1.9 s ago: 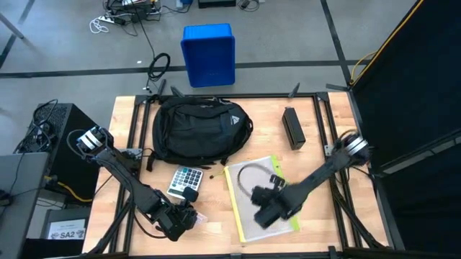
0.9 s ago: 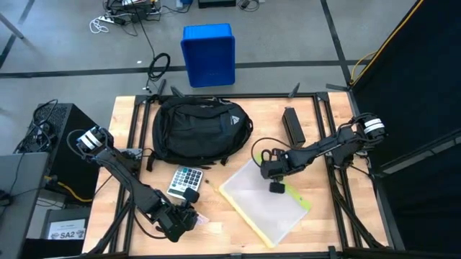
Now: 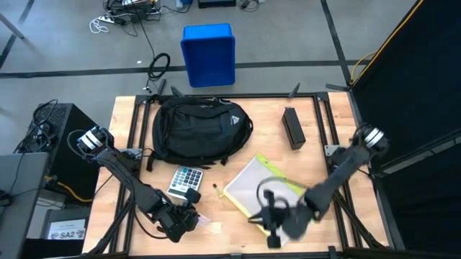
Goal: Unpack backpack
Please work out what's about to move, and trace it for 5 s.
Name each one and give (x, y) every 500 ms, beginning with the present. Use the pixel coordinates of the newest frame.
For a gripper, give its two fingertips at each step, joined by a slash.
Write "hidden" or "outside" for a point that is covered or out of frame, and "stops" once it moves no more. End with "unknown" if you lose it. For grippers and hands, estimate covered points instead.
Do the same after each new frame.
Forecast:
translucent mesh zipper pouch with yellow trim: (267, 198) (267, 198) (267, 198) (267, 198) (268, 197) (270, 190) (269, 184) (266, 186) (261, 191) (256, 192) (255, 191)
small pink packet: (202, 219) (204, 219) (204, 219) (204, 219) (204, 219) (204, 219) (206, 221) (220, 217) (232, 217) (234, 211) (236, 202)
robot's left gripper: (199, 217)/(198, 218) (201, 217)/(200, 219) (201, 218)/(200, 219) (201, 218)/(200, 219) (201, 218)/(201, 219) (201, 218)/(201, 219) (204, 220)/(203, 221) (217, 223)/(217, 224) (234, 217)/(234, 219) (236, 212)/(236, 213) (241, 198)/(240, 200)
robot's right gripper: (248, 221)/(248, 220) (258, 231)/(257, 230) (263, 236)/(264, 224) (264, 234)/(266, 225) (265, 236)/(266, 224) (275, 223)/(278, 214) (273, 213)/(274, 212) (271, 212)/(271, 212) (262, 209)/(262, 209) (255, 200)/(255, 200) (255, 197)/(255, 197)

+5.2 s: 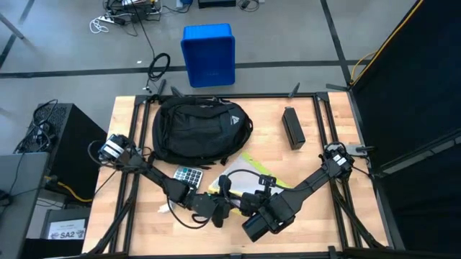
translucent mesh zipper pouch with yellow trim: (254, 191) (255, 191) (256, 192) (259, 194) (263, 197) (262, 197) (262, 197) (262, 197) (262, 197) (260, 194) (258, 194)
robot's left gripper: (242, 199)/(241, 204) (241, 198)/(239, 207) (222, 209)/(217, 216) (224, 190)/(219, 197) (225, 186)/(222, 189) stops
robot's right gripper: (255, 197)/(255, 197) (255, 197)/(255, 197) (255, 196)/(255, 196) (255, 197)/(255, 197) (253, 197)/(253, 197) (256, 211)/(256, 211) (250, 237)/(250, 237) (249, 253)/(247, 240) (255, 243)/(253, 233) (255, 228)/(254, 223) (248, 223)/(248, 223)

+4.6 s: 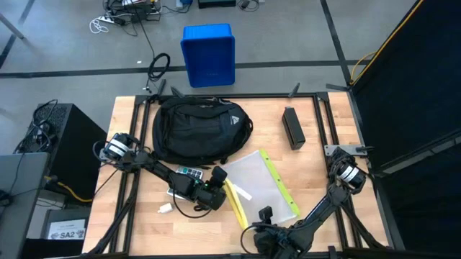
translucent mesh zipper pouch with yellow trim: (259, 193) (258, 194) (257, 196) (256, 197) (255, 198) (257, 192) (258, 189) (258, 189) (258, 189) (254, 190) (245, 189)
small pink packet: (240, 194) (238, 191) (236, 189) (236, 189) (235, 188) (236, 187) (236, 186) (236, 186) (237, 185) (237, 186) (234, 188)
robot's left gripper: (225, 184)/(223, 187) (224, 183)/(222, 187) (223, 182)/(219, 187) (224, 182)/(221, 187) (226, 182)/(224, 186) (221, 180)/(221, 180) (221, 178)/(221, 178) (217, 172)/(214, 178) (223, 169)/(221, 173) (222, 176)/(221, 176) (221, 175)/(221, 176)
robot's right gripper: (254, 226)/(253, 224) (247, 223)/(247, 223) (248, 219)/(248, 219) (247, 215)/(247, 215) (246, 215)/(246, 215) (255, 210)/(255, 210) (260, 207)/(260, 207) (260, 207)/(260, 207) (260, 207)/(260, 207) (262, 200)/(262, 200) (265, 201)/(265, 201)

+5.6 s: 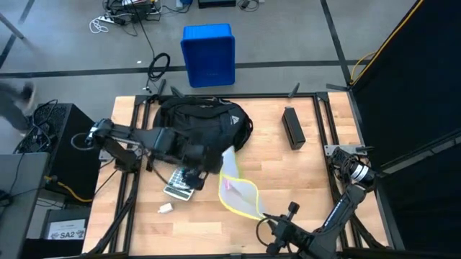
translucent mesh zipper pouch with yellow trim: (239, 186) (248, 183) (225, 171) (227, 171) (227, 170) (229, 173) (231, 181) (233, 189) (235, 193) (233, 188) (233, 188)
small pink packet: (231, 186) hidden hidden (230, 183) (230, 183) (230, 186) (231, 194) (231, 203) (230, 207) (223, 202) (223, 200)
robot's left gripper: (218, 162)/(218, 162) (225, 147)/(225, 147) (226, 140)/(226, 141) (226, 141)/(226, 141) (226, 141)/(226, 141) (227, 148)/(227, 148) (227, 166)/(227, 166) (229, 168)/(229, 168) (234, 167)/(234, 167) (234, 152)/(232, 156) (214, 150)/(210, 161)
robot's right gripper: (263, 214)/(263, 214) (263, 222)/(263, 222) (264, 224)/(264, 224) (231, 246)/(231, 246) (250, 211)/(250, 211) (240, 192)/(241, 191) (243, 182)/(244, 174) (241, 172)/(238, 161) (238, 178)/(234, 168) (234, 172)/(234, 171) (234, 171)/(234, 171)

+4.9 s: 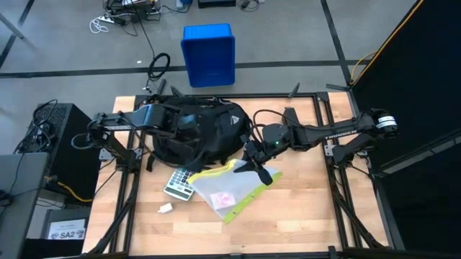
translucent mesh zipper pouch with yellow trim: (233, 188) (233, 188) (234, 189) (235, 189) (236, 188) (236, 178) (237, 174) stops
small pink packet: (223, 200) (223, 200) (224, 201) (225, 201) (225, 198) (216, 182) (217, 177) stops
robot's left gripper: (218, 143)/(215, 154) (204, 161)/(201, 171) (200, 172)/(199, 180) (201, 178)/(200, 186) (209, 177)/(209, 177) (217, 158)/(217, 158) (221, 156)/(221, 156) (225, 152)/(224, 156) (217, 133)/(216, 142) (212, 135)/(211, 142) (219, 137)/(218, 143)
robot's right gripper: (234, 171)/(234, 171) (235, 173)/(235, 173) (235, 173)/(235, 173) (235, 173)/(235, 173) (239, 175)/(239, 175) (253, 175)/(253, 175) (257, 166)/(257, 166) stops

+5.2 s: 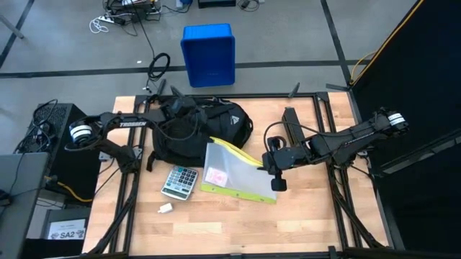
translucent mesh zipper pouch with yellow trim: (237, 173) (237, 172) (238, 173) (238, 174) (239, 173) (241, 166) (242, 161) (240, 172) stops
small pink packet: (217, 177) (217, 177) (217, 178) (217, 180) (219, 178) (225, 169) (231, 162) (228, 171) (235, 170) (238, 171) (240, 168)
robot's left gripper: (216, 134)/(215, 140) (212, 136)/(211, 140) (211, 140)/(210, 144) (211, 141)/(211, 146) (215, 144)/(214, 147) (223, 143)/(223, 143) (226, 150)/(226, 150) (227, 164)/(227, 164) (233, 165)/(233, 165) (228, 170)/(228, 170) (230, 161)/(229, 161)
robot's right gripper: (258, 168)/(258, 168) (258, 167)/(258, 167) (257, 167)/(257, 167) (258, 168)/(258, 168) (257, 167)/(257, 167) (258, 161)/(258, 161) (261, 160)/(261, 160) (258, 173)/(258, 173) (259, 159)/(259, 159) (260, 172)/(260, 172) (260, 167)/(260, 167)

